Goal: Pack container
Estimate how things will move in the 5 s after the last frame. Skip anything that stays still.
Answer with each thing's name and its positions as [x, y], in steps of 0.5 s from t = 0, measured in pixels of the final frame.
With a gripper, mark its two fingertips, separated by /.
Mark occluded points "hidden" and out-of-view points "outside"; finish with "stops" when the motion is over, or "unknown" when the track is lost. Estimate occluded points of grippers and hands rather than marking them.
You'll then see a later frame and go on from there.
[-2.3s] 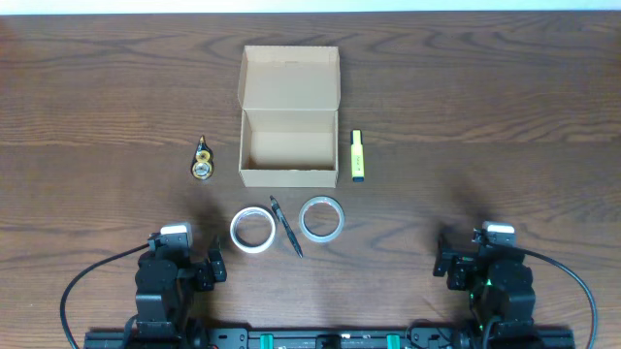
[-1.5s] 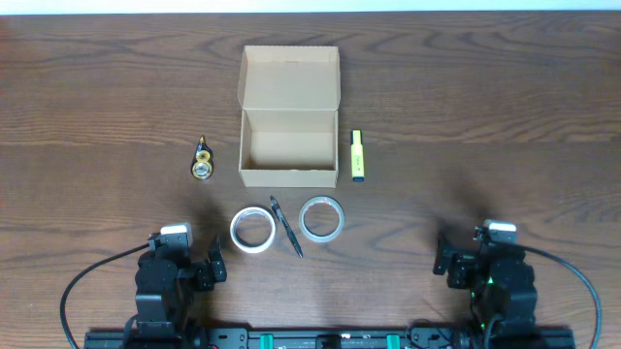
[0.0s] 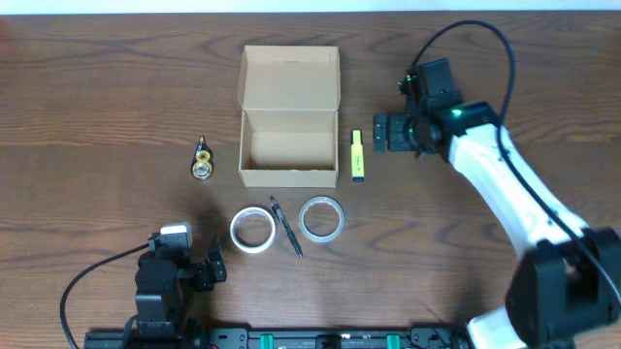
yellow highlighter: [357, 155] [357, 155] [357, 155] [363, 152] [373, 147] [359, 113] [329, 92] [308, 123] [304, 145] [306, 152] [306, 155]
robot's right gripper: [374, 133]/[420, 134] [358, 141]/[401, 143] [345, 154]/[384, 154] [360, 157]/[374, 157] [367, 159]/[375, 159] [360, 116]/[369, 115] [325, 100]/[333, 96] [304, 129]/[309, 123] [305, 148]/[310, 142] [304, 154]/[310, 146] [301, 154]/[311, 141]

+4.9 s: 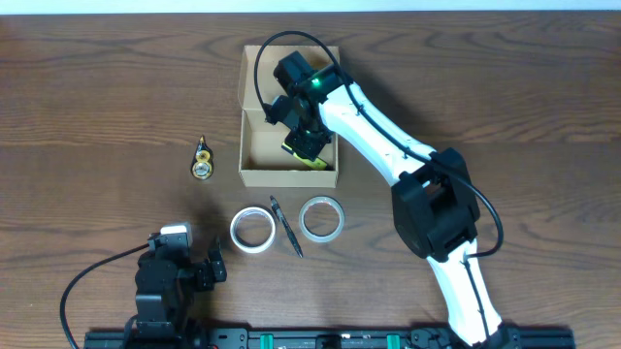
clear tape roll: [321, 219] [321, 219] [321, 219] [321, 219] [321, 219] [321, 219] [323, 220] [328, 226] [339, 236] [340, 188] [324, 120]
robot's right gripper: [301, 155]/[311, 141] [298, 146]/[308, 132] [297, 128]/[332, 86] [344, 165]/[391, 132] [340, 229]/[389, 216] [328, 238]/[373, 236] [327, 231]/[360, 233] [347, 233]/[351, 233] [370, 250]/[370, 250] [353, 184]/[354, 184] [334, 89]/[335, 88]

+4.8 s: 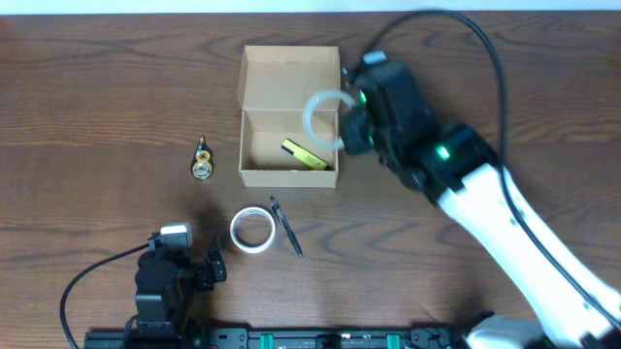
clear tape roll: [330, 119] [314, 121] [307, 136] [306, 148] stops
robot's right gripper: [351, 105]/[351, 105] [322, 98]/[322, 97] [318, 116]/[318, 116] [315, 134]/[315, 133] [313, 136]/[316, 131] [308, 133]/[314, 122] [296, 158]/[325, 112] [292, 238]/[323, 195] [293, 257]/[330, 228] [284, 253]/[321, 226] [291, 249]/[314, 232]

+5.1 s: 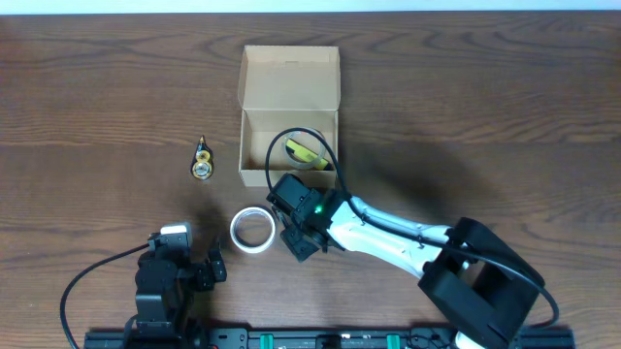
black pen: [288, 228] [293, 228] [299, 228] [297, 188] [295, 122] [300, 126] [297, 136] [294, 145] stops
robot's right gripper: [293, 248]/[313, 234] [302, 243]/[304, 241] [311, 245]/[312, 245] [316, 195]/[316, 194] [305, 142]/[305, 142] [315, 142]/[316, 142] [313, 146]/[313, 146] [309, 157]/[312, 153] [297, 157]/[313, 138] [286, 147]/[314, 113] [285, 121]/[320, 79]

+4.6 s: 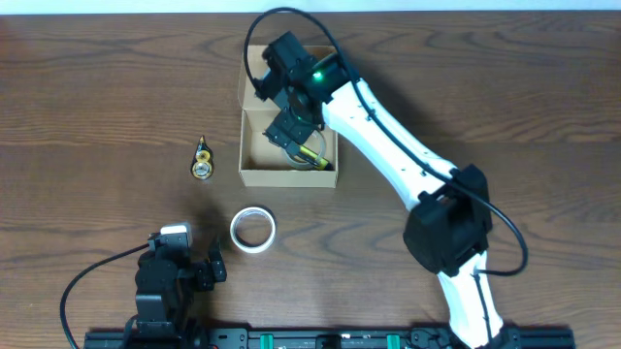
robot's left gripper: [170, 243]/[217, 240] [170, 243]/[217, 240] [170, 243]/[217, 240] [170, 243]/[217, 240] [170, 243]/[217, 240] [170, 243]/[217, 240] [170, 243]/[217, 240] [170, 243]/[217, 240] [170, 242]/[217, 239] [156, 190]/[208, 187] [143, 127]/[199, 123]
robot's right gripper: [283, 138]/[312, 102] [294, 123]/[331, 78] [363, 157]/[404, 114] [413, 244]/[464, 204] [424, 260]/[474, 216] [428, 243]/[478, 222] [422, 249]/[469, 230] stops

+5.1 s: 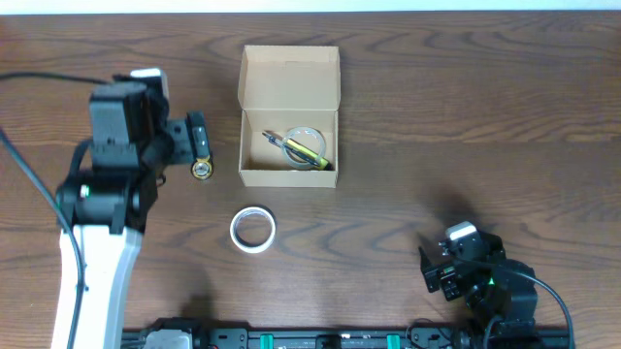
gold and black correction tape dispenser: [202, 160] [202, 160] [202, 160] [202, 160] [204, 144] [206, 125] [209, 106] [246, 113] [279, 132] [278, 150] [276, 150]
robot's left gripper: [144, 121]/[200, 118] [153, 133]/[201, 127] [167, 148]/[209, 142] [180, 154]/[220, 151] [188, 165]/[224, 162] [199, 160]/[215, 159] [188, 105]/[206, 106] [256, 97]/[272, 100] [277, 137]/[292, 139] [272, 154]/[287, 156] [271, 153]/[285, 155]

